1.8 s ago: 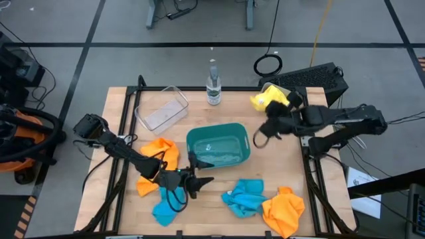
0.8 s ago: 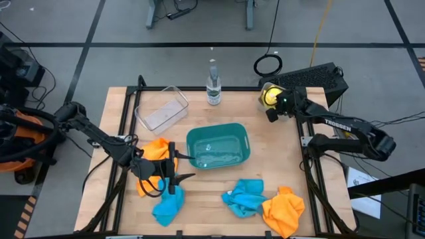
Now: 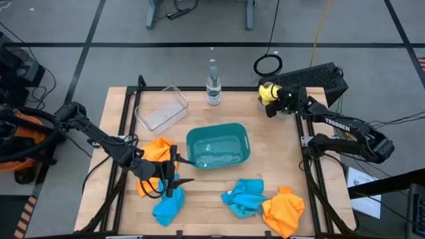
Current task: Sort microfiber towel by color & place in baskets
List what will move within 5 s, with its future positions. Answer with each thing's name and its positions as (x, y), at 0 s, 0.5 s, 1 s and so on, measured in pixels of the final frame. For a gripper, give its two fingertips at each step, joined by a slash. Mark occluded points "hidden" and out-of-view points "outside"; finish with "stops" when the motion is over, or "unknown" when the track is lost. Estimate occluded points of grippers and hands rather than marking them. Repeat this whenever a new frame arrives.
robot's right gripper: (270, 100)/(270, 100) (275, 101)/(276, 101) (275, 102)/(281, 100) (276, 101)/(284, 98) (276, 100)/(284, 97) (276, 97)/(287, 92) (276, 105)/(277, 104) (277, 104)/(283, 101) (276, 113)/(285, 108) (278, 102)/(279, 102) (284, 99)/(284, 99)

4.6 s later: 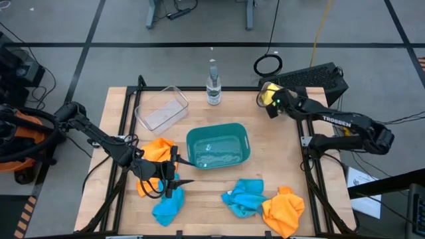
robot's left gripper: (196, 166)/(194, 180) (196, 166)/(194, 180) (195, 166)/(193, 180) (195, 166)/(193, 180) (195, 166)/(193, 180) (195, 166)/(193, 181) (195, 167)/(193, 182) (195, 167)/(193, 182) (195, 168)/(193, 183) (192, 169)/(189, 183) (184, 171)/(183, 185)
robot's right gripper: (281, 99)/(281, 99) (283, 100)/(283, 99) (283, 98)/(285, 97) (276, 97)/(284, 94) (274, 96)/(274, 96) (272, 100)/(272, 100) (274, 96)/(274, 96) (283, 98)/(283, 98) (284, 98)/(284, 98) (267, 110)/(267, 110) (247, 148)/(247, 148)

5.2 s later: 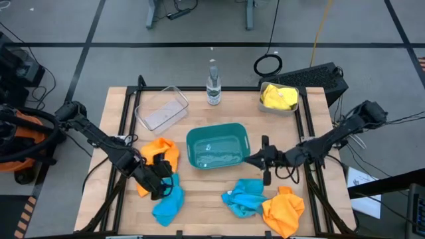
orange towel: (157, 165) (157, 164) (157, 164) (160, 163) (168, 159) (171, 160) (173, 165) (174, 169) (173, 170) (178, 165) (180, 167)
robot's left gripper: (173, 174)/(172, 186) (159, 152)/(163, 164) (159, 156)/(163, 166) (164, 158)/(165, 159) (171, 161)/(171, 162) (166, 158)/(166, 159) (174, 167)/(174, 168) (175, 174)/(174, 175) (175, 175)/(173, 184) (168, 179)/(165, 193) (177, 168)/(175, 182)
robot's right gripper: (243, 160)/(243, 160) (239, 160)/(239, 160) (239, 161)/(239, 161) (235, 162)/(235, 162) (220, 170)/(220, 170) (192, 180)/(192, 173) (177, 172)/(181, 157) (175, 178)/(177, 164) (177, 172)/(177, 171) (182, 168)/(182, 167) (180, 172)/(180, 171)

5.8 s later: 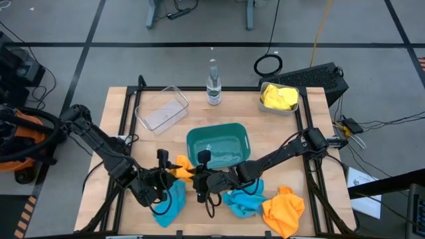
orange towel: (183, 169) (185, 171) (187, 173) (192, 173) (194, 171) (194, 167) (195, 164) (193, 165) (191, 168) (190, 171) (190, 172)
robot's left gripper: (182, 167)/(182, 174) (182, 173)/(181, 175) (184, 170)/(184, 172) (188, 177)/(188, 179) (189, 170)/(189, 172) (189, 165)/(189, 167) (188, 161)/(188, 163) (187, 159)/(188, 161) (186, 163)/(186, 165) (187, 169)/(187, 171) (187, 170)/(187, 172)
robot's right gripper: (185, 173)/(185, 172) (191, 176)/(192, 169) (205, 189)/(206, 179) (208, 188)/(208, 178) (197, 195)/(196, 191) (202, 183)/(202, 181) (203, 187)/(204, 175) (196, 183)/(196, 182) (192, 177)/(192, 177) (193, 173)/(194, 169) (192, 178)/(198, 161)

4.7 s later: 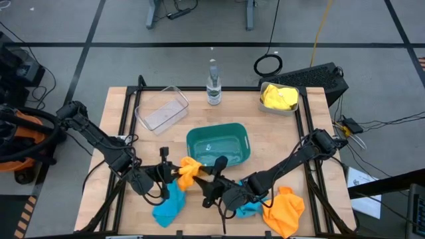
orange towel: (189, 172) (191, 172) (192, 176) (193, 182) (193, 181) (195, 177) (198, 172) (202, 165) (206, 157) (207, 146) (207, 148)
robot's left gripper: (187, 170)/(187, 172) (187, 170)/(187, 172) (189, 174)/(189, 176) (189, 176)/(188, 178) (188, 176)/(187, 182) (186, 173)/(184, 191) (193, 169)/(195, 185) (196, 172)/(196, 174) (200, 158)/(200, 160) (203, 140)/(203, 142) (204, 143)/(204, 145)
robot's right gripper: (193, 175)/(196, 166) (193, 180)/(198, 163) (191, 179)/(196, 162) (191, 184)/(193, 170) (191, 181)/(191, 179) (196, 176)/(196, 175) (195, 171)/(195, 170) (197, 171)/(197, 169) (214, 173)/(217, 161) (227, 169)/(231, 158) (226, 168)/(230, 160)

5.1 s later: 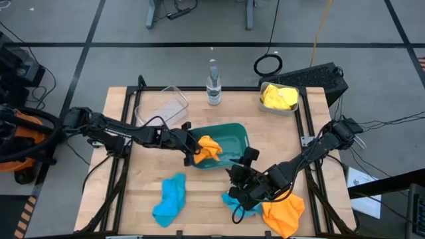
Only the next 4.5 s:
orange towel: (283, 211) (283, 211) (283, 211) (283, 211) (283, 211) (283, 210) (284, 209) (260, 204) (238, 194) (231, 176)
robot's left gripper: (204, 143)/(204, 146) (204, 140)/(205, 149) (204, 138)/(205, 150) (201, 159)/(199, 174) (198, 168)/(195, 184) (199, 167)/(196, 183) (199, 167)/(196, 183) (201, 167)/(198, 183) (208, 174)/(203, 190) (210, 172)/(206, 189)
robot's right gripper: (226, 168)/(230, 160) (226, 168)/(230, 160) (227, 169)/(230, 161) (248, 205)/(250, 196) (271, 217)/(278, 201) (281, 217)/(287, 201) (283, 215)/(284, 210) (275, 210)/(275, 210) (242, 198)/(242, 198) (233, 173)/(233, 173)

